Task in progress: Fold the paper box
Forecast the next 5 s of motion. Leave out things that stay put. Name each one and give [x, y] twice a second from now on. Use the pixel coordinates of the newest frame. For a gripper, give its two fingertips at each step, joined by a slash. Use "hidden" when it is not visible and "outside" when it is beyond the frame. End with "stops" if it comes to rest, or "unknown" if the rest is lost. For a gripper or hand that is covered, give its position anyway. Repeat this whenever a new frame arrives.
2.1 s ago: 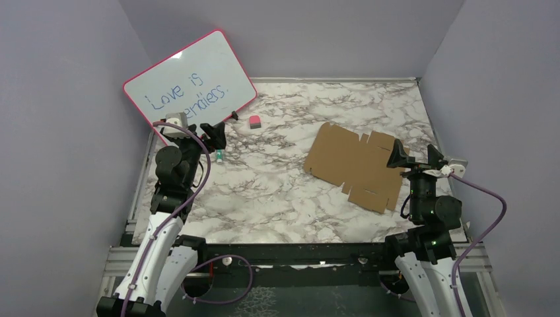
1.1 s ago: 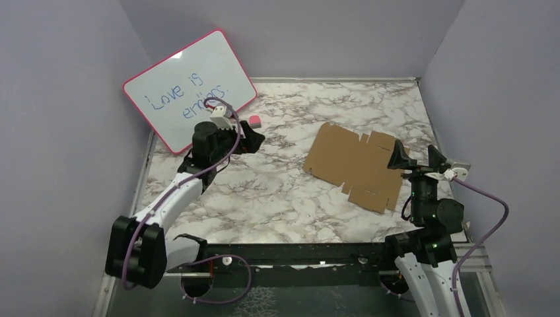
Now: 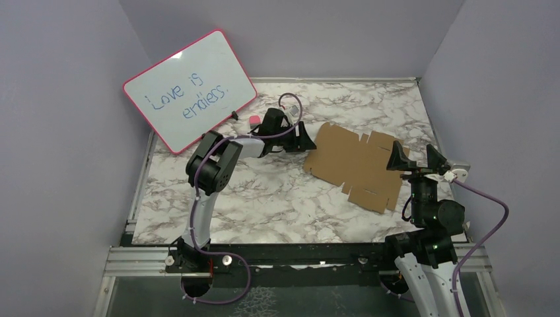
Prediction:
flat brown cardboard box blank: [357, 166] [357, 166] [343, 164] [326, 162] [308, 161] [296, 161] stops
robot's left gripper: [305, 149]/[315, 147] [312, 148]/[319, 147] [311, 149]/[311, 149] [290, 155]/[290, 155] [266, 165]/[266, 165] [251, 179]/[253, 177] [232, 157]/[248, 150] [246, 133]/[265, 133] [249, 140]/[267, 140] [252, 144]/[269, 144] [253, 155]/[269, 154]
robot's right gripper: [398, 140]/[429, 143] [397, 140]/[428, 143] [396, 139]/[427, 142] [392, 140]/[423, 141] [382, 137]/[410, 137] [359, 139]/[383, 139] [347, 150]/[369, 152] [344, 164]/[365, 170] [339, 176]/[358, 184] [333, 172]/[351, 180] [328, 157]/[346, 165]

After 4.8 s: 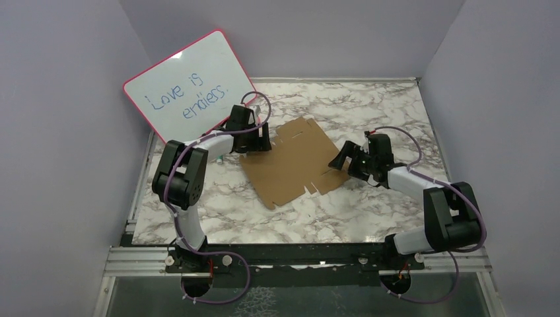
flat brown cardboard box blank: [295, 163] [295, 167] [297, 177] [297, 177] [297, 177] [297, 177] [297, 177] [296, 181] [295, 185] [298, 184] [300, 185]
robot's left gripper: [254, 149]/[271, 148] [254, 169]/[270, 167] [258, 188]/[275, 186] [238, 154]/[256, 150] [249, 139]/[266, 136] [253, 132]/[267, 129] [256, 135]/[268, 132] [258, 139]/[269, 136] [256, 145]/[267, 141] [254, 145]/[266, 142] [259, 144]/[268, 141]
robot's right gripper: [330, 164]/[348, 172] [326, 145]/[343, 153] [318, 132]/[335, 137] [326, 142]/[344, 145] [321, 141]/[338, 143] [319, 134]/[335, 136] [323, 135]/[333, 138] [323, 140]/[327, 142] stops

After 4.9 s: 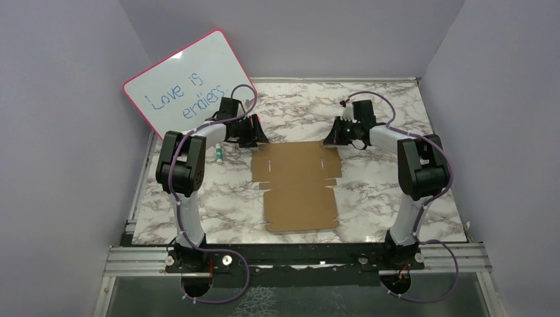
robot's right gripper: [325, 142]/[325, 142] [327, 141]/[327, 141] [323, 138]/[324, 138] [321, 136]/[329, 135] [299, 136]/[308, 134] [293, 149]/[301, 148] stops

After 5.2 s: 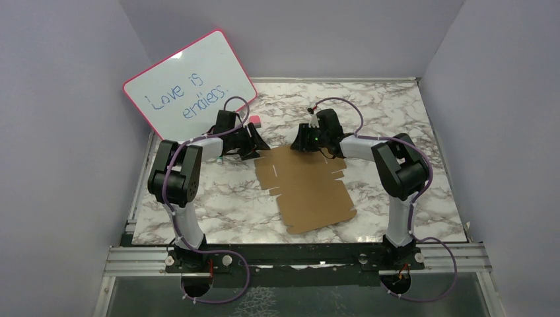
robot's left gripper: [260, 154]/[269, 148] [265, 148]/[274, 142] [275, 146]/[283, 140] [258, 149]/[266, 143] [258, 153]/[264, 148] [262, 152]/[264, 150] [269, 147]/[269, 147] [271, 146]/[273, 145] [260, 145]/[272, 144] [249, 167]/[260, 163] [252, 171]/[260, 166]
robot's right gripper: [291, 148]/[299, 147] [291, 148]/[299, 147] [291, 148]/[298, 147] [290, 148]/[298, 147] [290, 148]/[298, 147] [290, 148]/[298, 147] [291, 148]/[299, 147] [291, 147]/[299, 147] [291, 148]/[300, 147] [293, 154]/[301, 154] [293, 164]/[300, 164]

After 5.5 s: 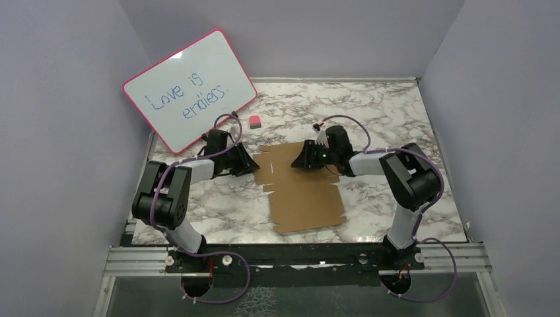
robot's left gripper: [255, 169]/[259, 167] [258, 164]/[260, 163] [260, 161]/[262, 161] [265, 159]/[268, 159] [252, 153]/[262, 153] [255, 142]/[273, 141] [276, 158]/[291, 156] [279, 164]/[293, 162] [280, 163]/[294, 161] stops
robot's right gripper: [292, 165]/[299, 165] [289, 165]/[296, 165] [287, 165]/[294, 164] [286, 164]/[294, 164] [291, 157]/[303, 156] [328, 146]/[340, 149] [338, 152]/[348, 158] [333, 157]/[339, 160] [336, 160]/[338, 161] [329, 153]/[330, 153] [325, 154]/[327, 154]

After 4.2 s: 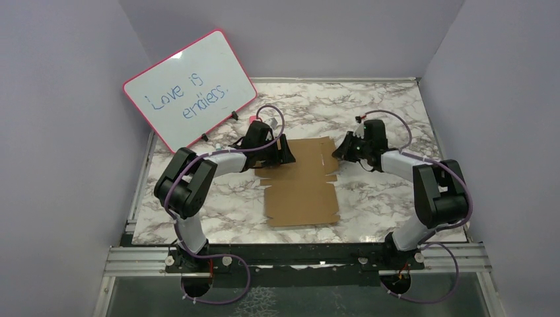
robot's left gripper: [281, 163]/[295, 160] [282, 162]/[296, 159] [283, 162]/[297, 159] [280, 159]/[295, 157] [261, 167]/[278, 165] [254, 186]/[269, 181] [258, 185]/[272, 179] [263, 183]/[276, 175] [266, 178]/[277, 170] [266, 176]/[279, 169] [253, 184]/[265, 177]
robot's right gripper: [333, 154]/[334, 155] [327, 153]/[328, 153] [328, 156]/[330, 155] [325, 148]/[331, 147] [304, 162]/[317, 159] [289, 174]/[300, 170] [286, 179]/[297, 176] [284, 178]/[294, 175] stops

